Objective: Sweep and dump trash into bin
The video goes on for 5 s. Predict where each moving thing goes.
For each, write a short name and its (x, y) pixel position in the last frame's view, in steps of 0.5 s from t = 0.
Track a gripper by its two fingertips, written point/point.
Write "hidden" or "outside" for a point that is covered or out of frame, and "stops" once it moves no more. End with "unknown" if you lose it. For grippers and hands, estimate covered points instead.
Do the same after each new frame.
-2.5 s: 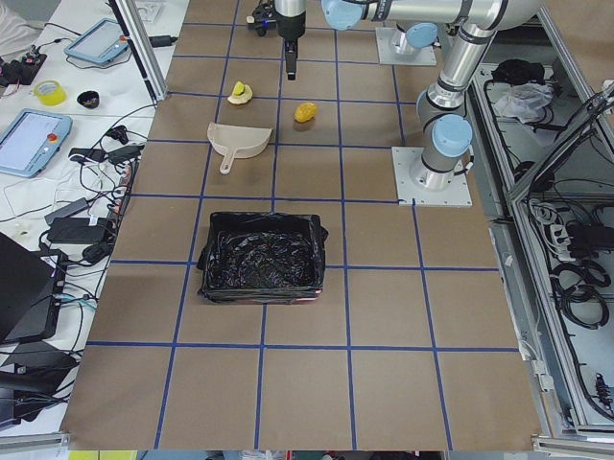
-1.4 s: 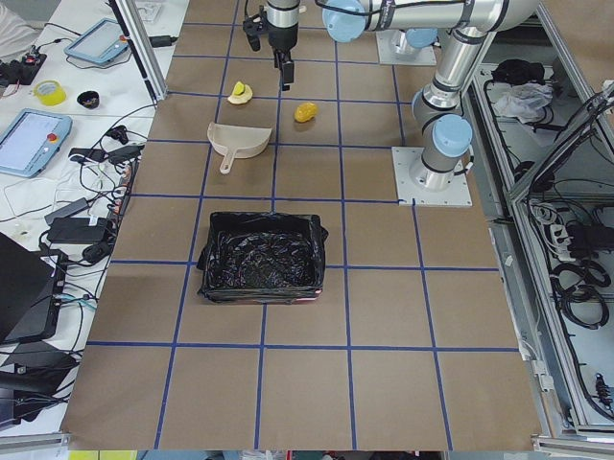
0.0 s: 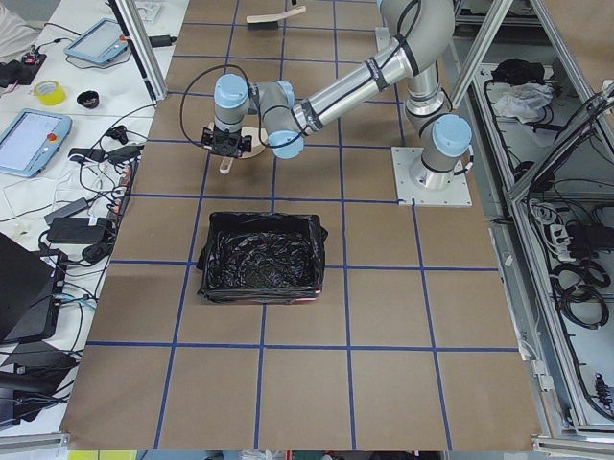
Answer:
beige dustpan: (238, 144) (238, 144) (235, 141) (227, 132) (227, 128) (232, 125) (238, 122) (242, 124) (247, 129) (259, 135) (277, 139)
beige hand brush with black bristles: (270, 19) (271, 19) (272, 18) (271, 17) (267, 32) (262, 54) (257, 76) (263, 79) (275, 68) (296, 62) (312, 72)
yellow sponge piece: hidden hidden (238, 88) hidden hidden hidden (241, 100) (242, 106) (245, 118) (256, 128) (273, 132)
robot's left gripper: (241, 154)/(214, 150) (239, 162)/(213, 161) (238, 165)/(215, 164) (227, 153)/(218, 152) (229, 136)/(220, 134) (238, 140)/(230, 138) (235, 141)/(226, 139) (233, 142)/(224, 140) (233, 141)/(224, 139) (245, 156)/(236, 154) (272, 160)/(264, 158)
robot's right gripper: (293, 6)/outside (296, 14)/(294, 5) (299, 19)/(297, 11) (298, 17)/(297, 14) (292, 14)/(291, 11) (294, 44)/(294, 40) (287, 79)/(286, 75) (285, 99)/(284, 96) (293, 73)/(292, 69) (329, 60)/(330, 56) (345, 78)/(348, 75)

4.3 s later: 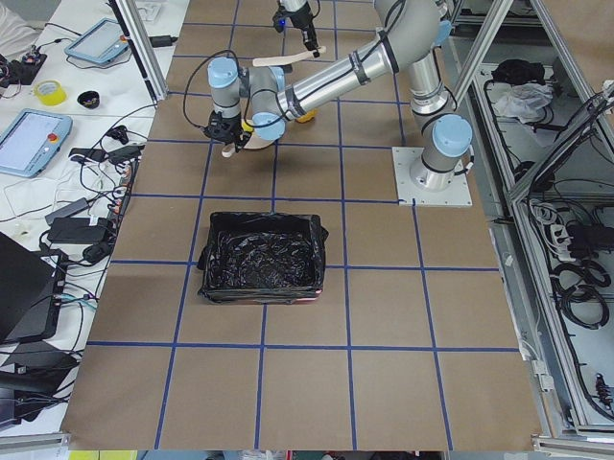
beige dustpan: (249, 132) (274, 139) (282, 139) (290, 139) (288, 138) (285, 137) stops
beige hand brush with black bristles: (284, 60) (312, 67) (311, 83) (309, 99) hidden hidden (317, 93) (313, 95) (306, 99) (299, 103) (290, 95)
yellow sponge piece: (247, 126) (270, 132) (280, 132) (289, 131) (288, 130) (286, 129) hidden hidden hidden hidden hidden
robot's left gripper: (237, 151)/(229, 148) (263, 159)/(255, 157) (282, 161)/(273, 159) (283, 160)/(274, 159) (281, 159)/(273, 158) (276, 157)/(267, 156) (274, 158)/(265, 156) (281, 159)/(272, 157) stops
robot's right gripper: (317, 59)/(317, 55) (342, 70)/(344, 66) (345, 98)/(348, 94) (325, 122)/(328, 118) (311, 130)/(315, 126) (315, 111)/(319, 107) (342, 89)/(343, 84) (361, 101)/(361, 95) (340, 121)/(341, 116) (326, 118)/(327, 113) (334, 102)/(335, 97)

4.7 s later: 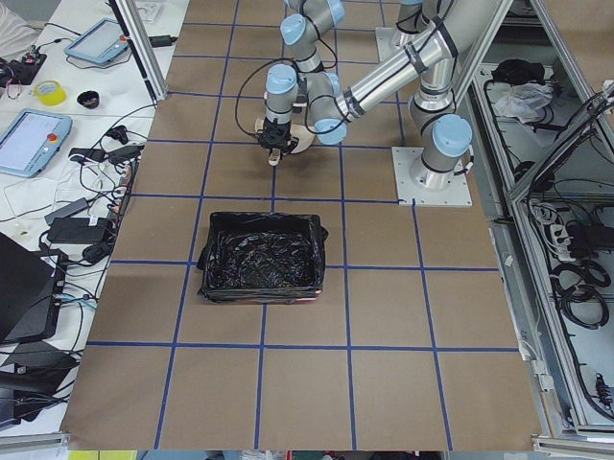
beige dustpan: (284, 137) (283, 132) (282, 128) (266, 109) (248, 108) (232, 120) (238, 158) (245, 197) (249, 224) (248, 246) (243, 246)
beige hand brush with black bristles: (296, 105) (284, 84) (273, 63) (262, 34) (260, 19) (264, 15) (265, 17) (266, 18) stops
yellow sponge piece: hidden hidden hidden hidden hidden (219, 121) (225, 157) (231, 195) (235, 223) (232, 245) (242, 247)
curved croissant: hidden hidden hidden hidden hidden hidden hidden (240, 185) (243, 214) (241, 236) (254, 247)
orange-yellow bread roll: hidden hidden hidden (263, 83) (244, 90) (216, 100) (223, 134) (231, 169) (239, 197) (239, 219) (262, 237)
robot's left gripper: (281, 158)/(272, 156) (282, 158)/(273, 156) (282, 152)/(273, 150) (266, 130)/(257, 129) (247, 126)/(236, 125) (240, 152)/(229, 151) (243, 190)/(230, 190) (253, 237)/(240, 237) (251, 272)/(238, 270) (242, 293)/(229, 290) (229, 304)/(218, 296)
robot's right gripper: (328, 113)/(329, 108) (336, 98)/(337, 93) (313, 74)/(314, 69) (290, 37)/(290, 33) (291, 16)/(291, 13) (292, 19)/(292, 16) (292, 20)/(292, 17) (293, 21)/(293, 17) (292, 21)/(292, 15) (285, 2)/outside outside

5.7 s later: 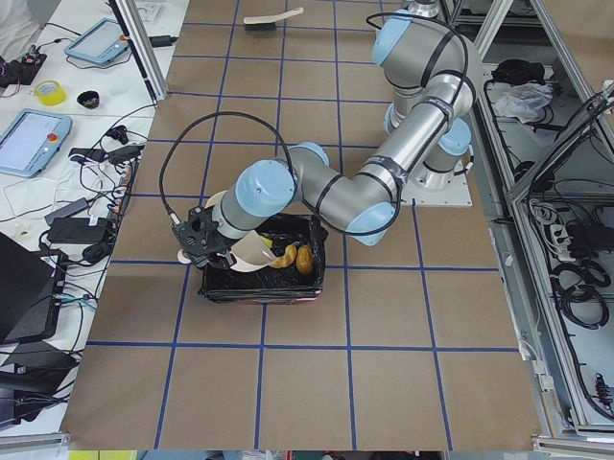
beige dustpan: (235, 240) (230, 229) (223, 195) (218, 152) (226, 143) (234, 134) (235, 134) (234, 137) (233, 141) (234, 144) (235, 146)
yellow sponge piece: (261, 241) hidden hidden (240, 246) stops
robot's left gripper: (202, 259)/(194, 247) (197, 229)/(192, 216) (184, 190)/(179, 177) (189, 149)/(179, 140) (218, 141)/(208, 137) (231, 150)/(222, 149) (233, 154)/(223, 153) (232, 160)/(223, 158) (231, 162)/(222, 161) stops

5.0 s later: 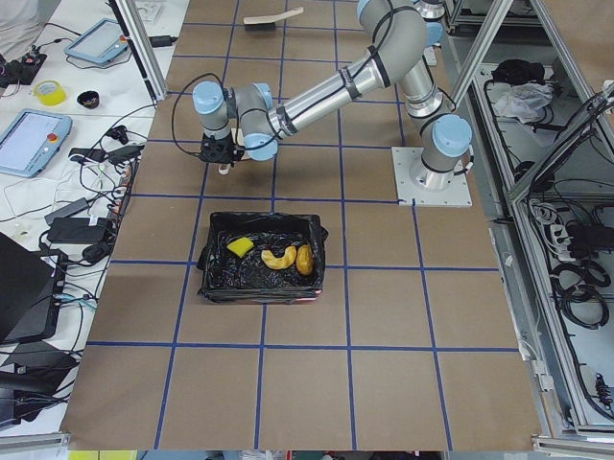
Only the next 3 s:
robot's left gripper: (233, 165)/(223, 164) (233, 164)/(224, 164) (236, 161)/(221, 160) (231, 151)/(216, 142) (235, 123)/(226, 101) (255, 95)/(249, 74) (266, 87)/(267, 67)

